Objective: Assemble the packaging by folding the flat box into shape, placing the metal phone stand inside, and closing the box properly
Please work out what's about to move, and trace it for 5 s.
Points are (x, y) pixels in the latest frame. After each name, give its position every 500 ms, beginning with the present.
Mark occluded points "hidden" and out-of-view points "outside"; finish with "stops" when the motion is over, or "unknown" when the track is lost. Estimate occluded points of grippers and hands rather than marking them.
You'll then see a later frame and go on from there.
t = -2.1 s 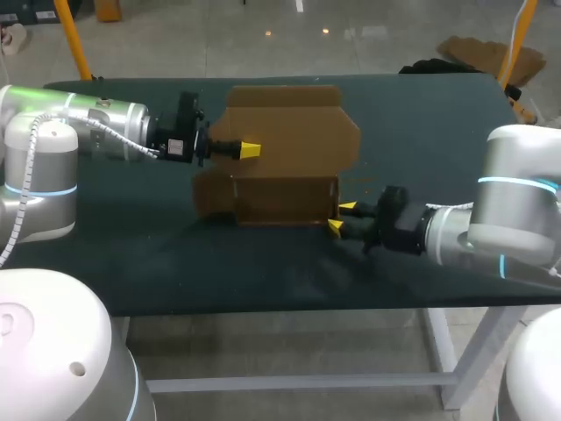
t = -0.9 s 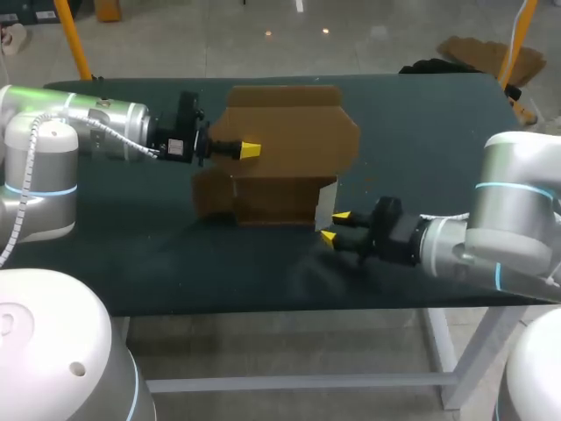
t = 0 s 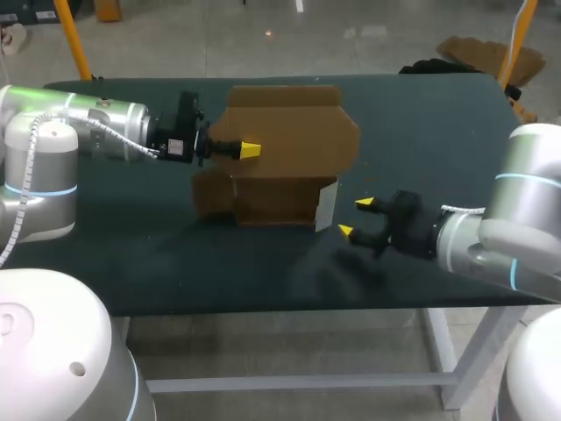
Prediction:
robot's right gripper: (355, 216) (343, 208) (337, 207) (335, 206) (334, 205) (334, 203) (335, 200) (333, 198) (333, 196) stops

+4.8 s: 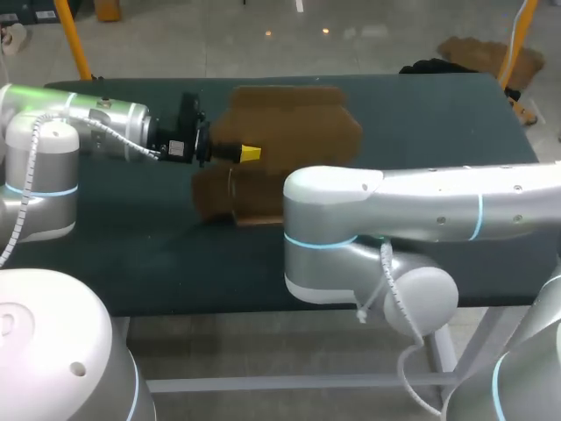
brown cardboard box: (282, 159) (281, 173) (282, 179) (285, 187) (289, 198) (292, 202) (299, 195) (309, 182) (320, 169) (314, 164) (308, 158)
robot's left gripper: (252, 149) (249, 145) (228, 149) (207, 152) (190, 155) (178, 151) (167, 151) stops
robot's right gripper: (335, 194) (337, 192) (333, 193) (342, 192) (345, 194) (343, 196) (342, 195) (345, 193) (352, 192) stops

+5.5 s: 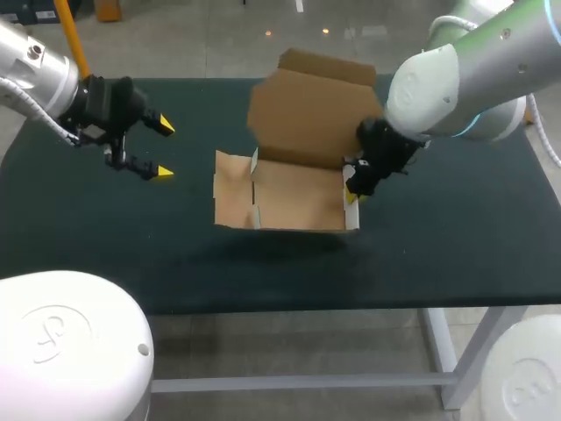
brown cardboard box: (302, 153) (298, 161) (295, 169) (291, 176) (285, 182) (288, 187) stops
robot's left gripper: (164, 150) (165, 156) (164, 168) (169, 178) (169, 181) stops
robot's right gripper: (355, 198) (355, 203) (351, 212) (349, 216) (346, 217) (349, 221) stops

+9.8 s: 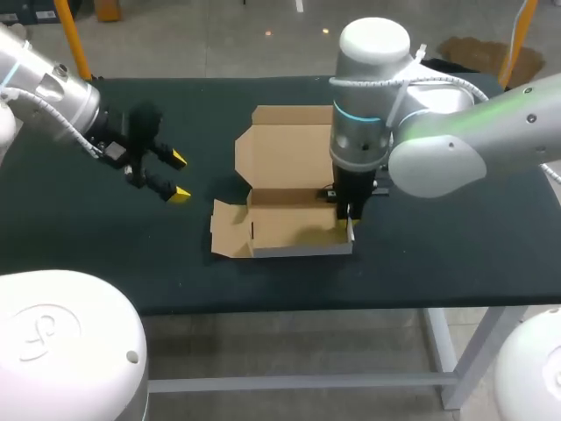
robot's left gripper: (180, 179) (183, 191) (180, 191) (192, 207) (204, 215) (211, 223) (220, 220) (229, 210) (238, 207) (227, 204) (189, 214)

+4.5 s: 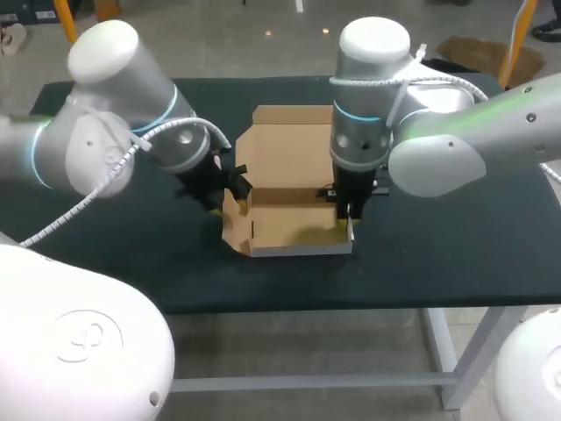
robot's left gripper: (227, 204) (189, 214) (193, 227) (201, 231) (212, 229) (215, 227) (210, 226) (219, 228) (223, 223) (231, 220) (231, 219)

